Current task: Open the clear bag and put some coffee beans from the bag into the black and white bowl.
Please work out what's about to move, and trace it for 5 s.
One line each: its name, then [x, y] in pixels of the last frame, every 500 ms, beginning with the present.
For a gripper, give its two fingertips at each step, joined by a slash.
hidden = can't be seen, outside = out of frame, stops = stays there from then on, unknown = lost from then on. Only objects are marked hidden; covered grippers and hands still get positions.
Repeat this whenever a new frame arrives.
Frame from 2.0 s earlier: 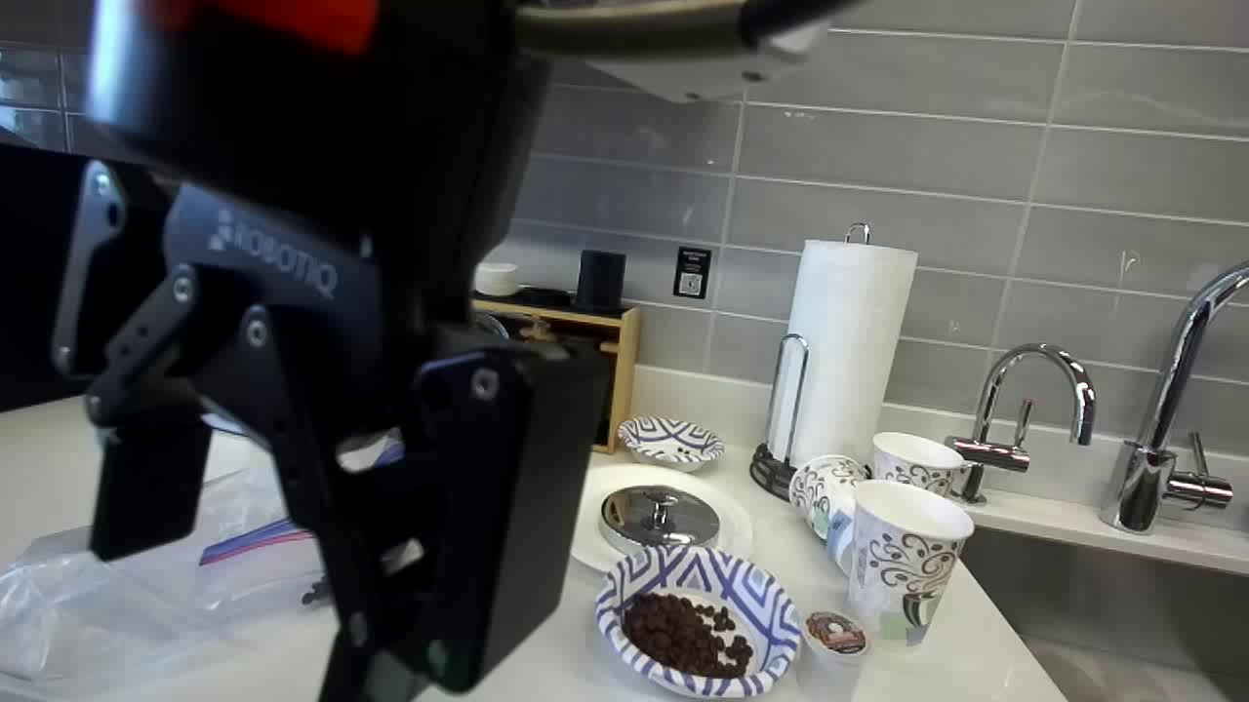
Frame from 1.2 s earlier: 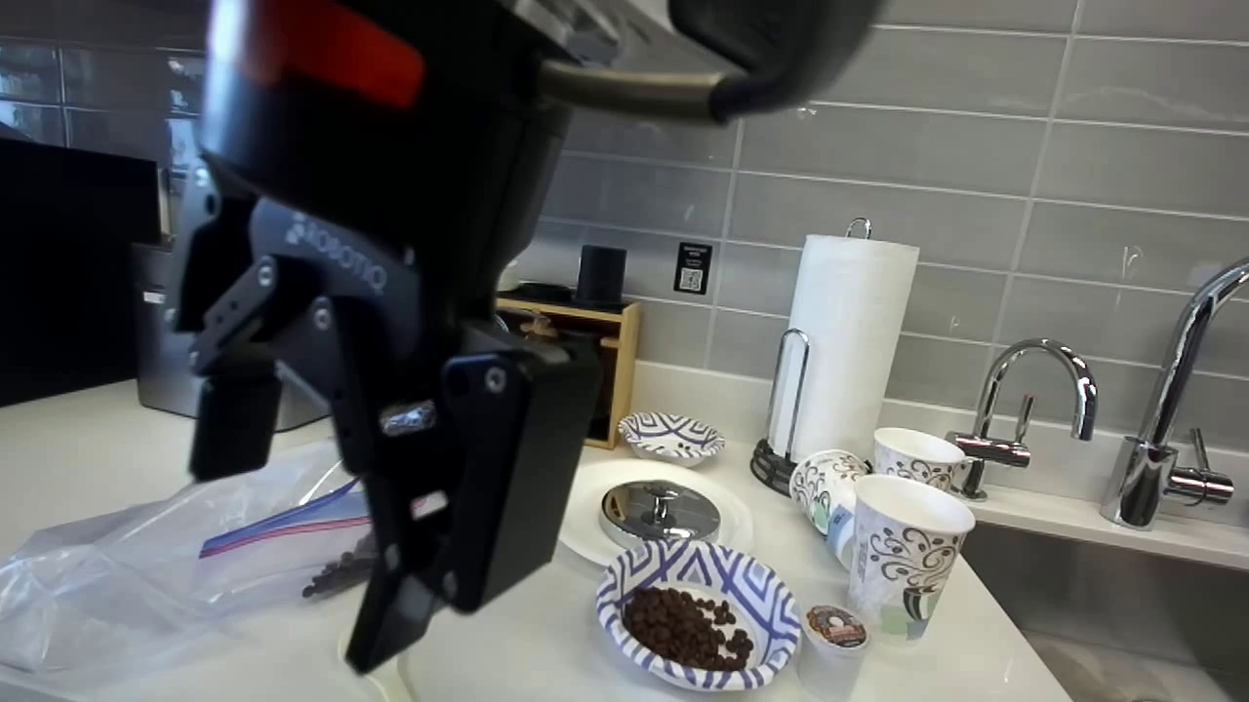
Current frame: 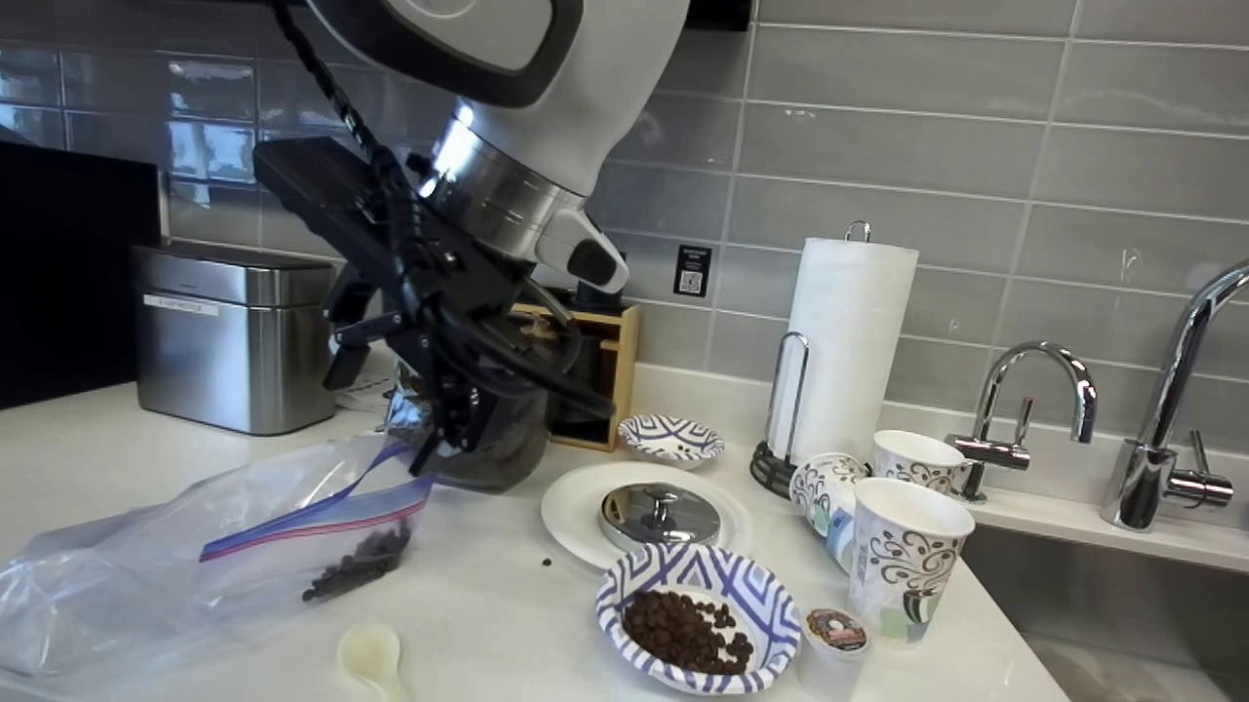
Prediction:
gripper: [418, 472]/[339, 394] [390, 466]/[352, 428] [370, 463]/[369, 463] [373, 477]/[373, 477] [375, 484]/[374, 483] [367, 487]/[366, 486] [395, 505]/[359, 472] [414, 512]/[341, 447] [403, 513]/[339, 458] [377, 507]/[356, 490] [364, 511]/[363, 510]

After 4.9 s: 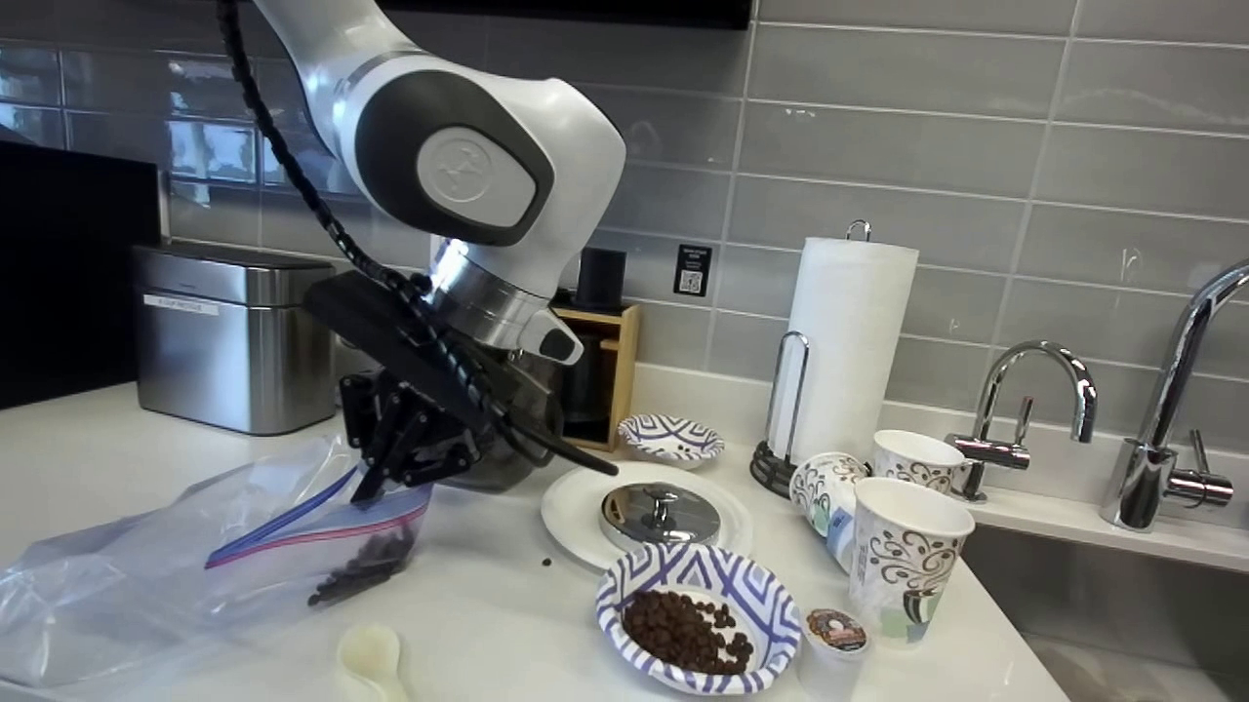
gripper: [364, 508]/[364, 508] [371, 528]/[346, 513] [393, 546]/[318, 501] [401, 547]/[315, 496] [369, 543]/[335, 522] [383, 549]/[345, 528] [397, 556]/[352, 533] [408, 563]/[358, 541] [398, 573]/[355, 555] stops

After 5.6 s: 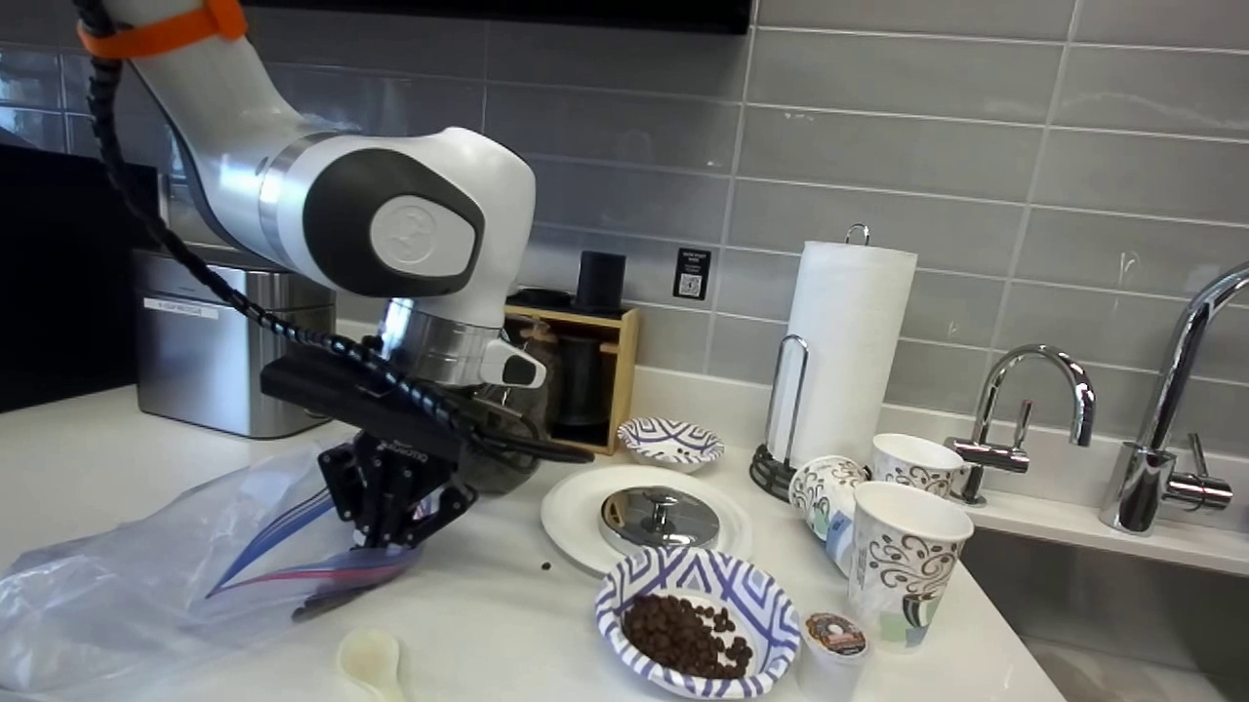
gripper: [375, 575]/[370, 573] [388, 580]/[358, 568] [397, 584]/[346, 559] [377, 579]/[363, 572] [377, 574]/[373, 571] [382, 534]/[379, 532] [412, 474]/[408, 470] [543, 481]/[538, 477] [650, 523]/[646, 520] [677, 563]/[648, 539] [647, 550]/[577, 488]

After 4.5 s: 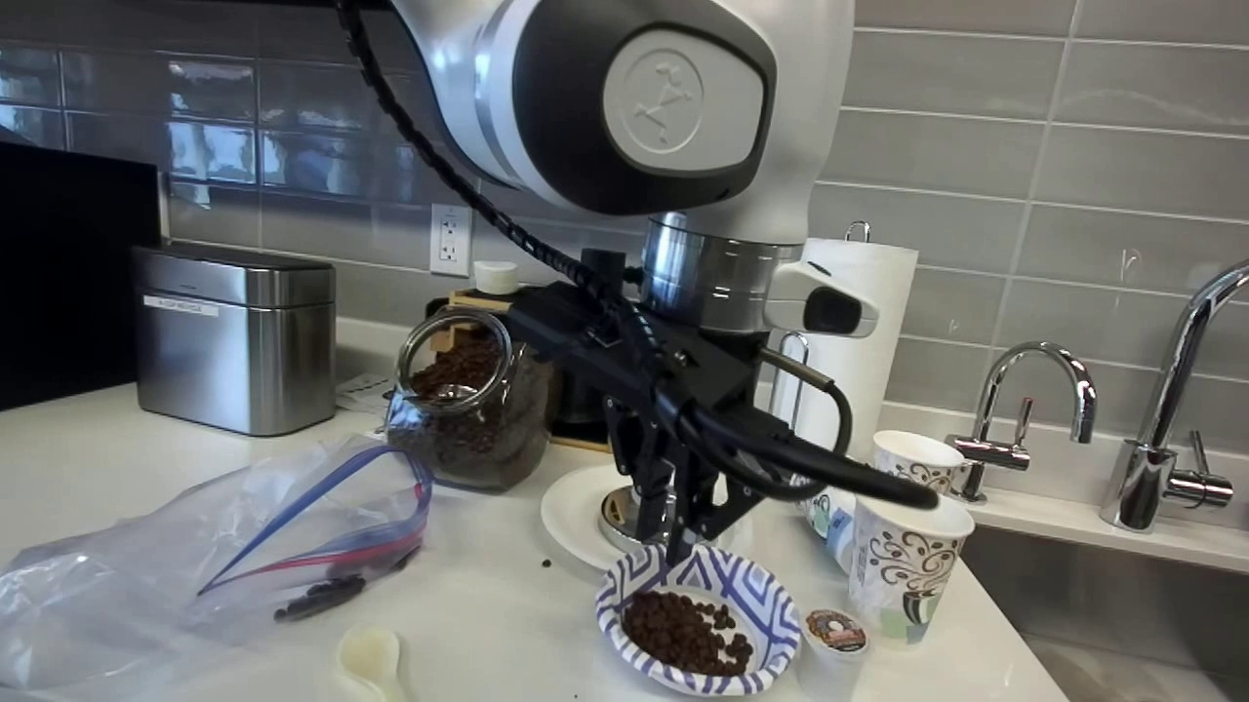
gripper: [675, 562]/[649, 540] [659, 553]/[589, 494] [484, 468]/[438, 401] [387, 457]/[388, 422] [361, 479]/[362, 477] [374, 505]/[374, 504] [364, 530]/[364, 528] [357, 562]/[366, 524] [343, 580]/[350, 539] [349, 582]/[355, 539] [364, 575]/[368, 535]

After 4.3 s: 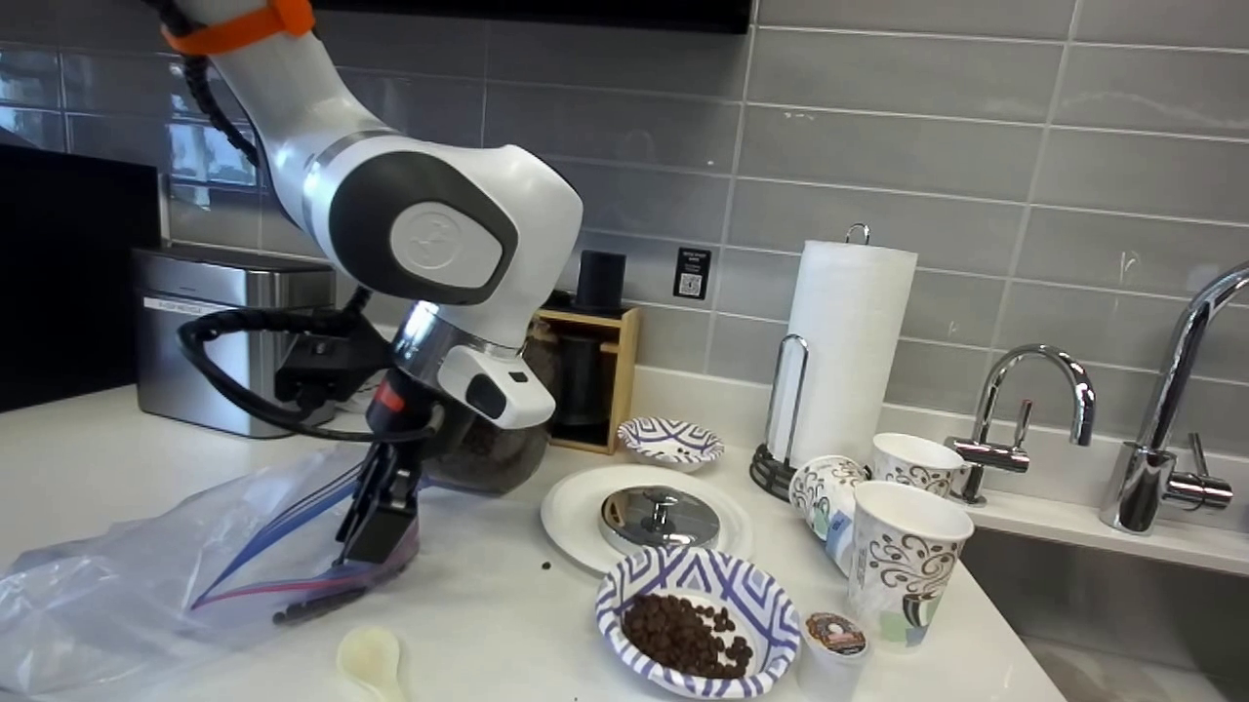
gripper: [341, 584]/[348, 542] [365, 576]/[369, 534] [357, 577]/[362, 538] [356, 566]/[356, 558] [356, 563]/[356, 559] [387, 535]/[388, 530] [443, 465]/[444, 461] [554, 453]/[554, 448] [671, 482]/[668, 477] [688, 511]/[671, 492] [690, 524]/[640, 464]

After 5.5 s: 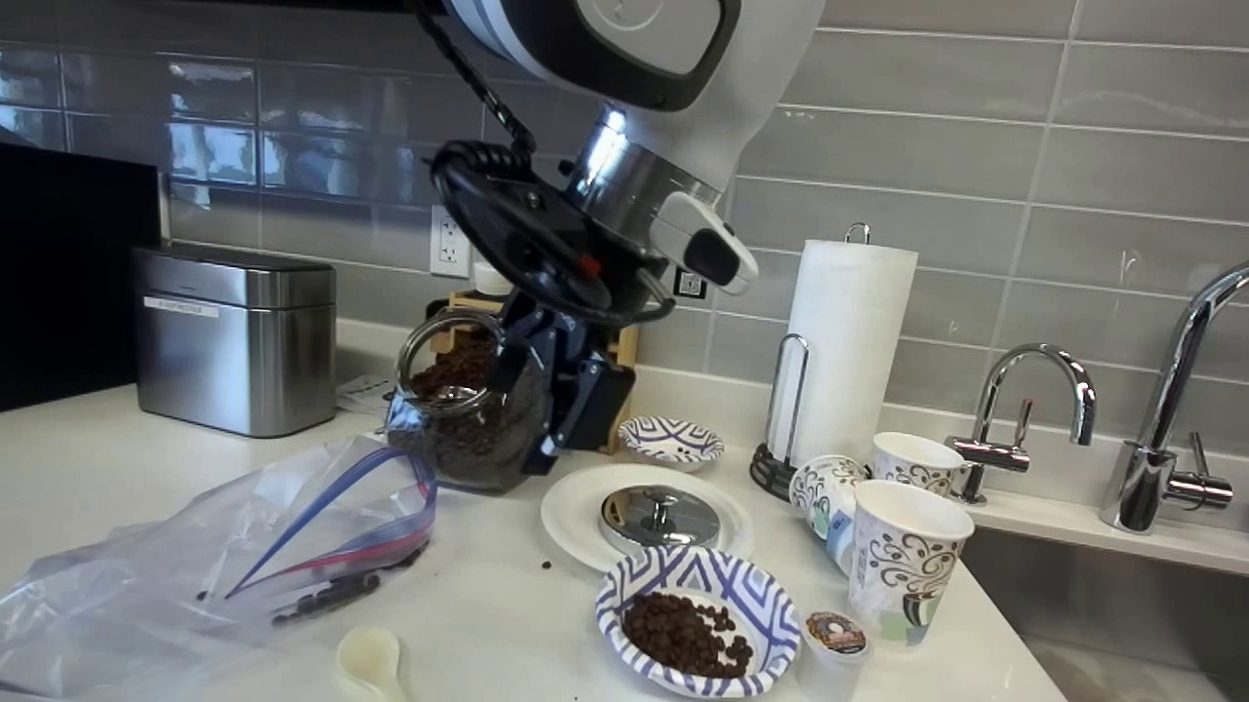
gripper: [533, 473]/[500, 397] [407, 432]/[408, 402] [395, 461]/[395, 461] [372, 507]/[372, 506] [357, 541]/[358, 539] [365, 572]/[372, 526] [360, 584]/[367, 519] [353, 588]/[356, 537] [352, 588]/[354, 543] [352, 582]/[352, 562] [357, 585]/[358, 546]

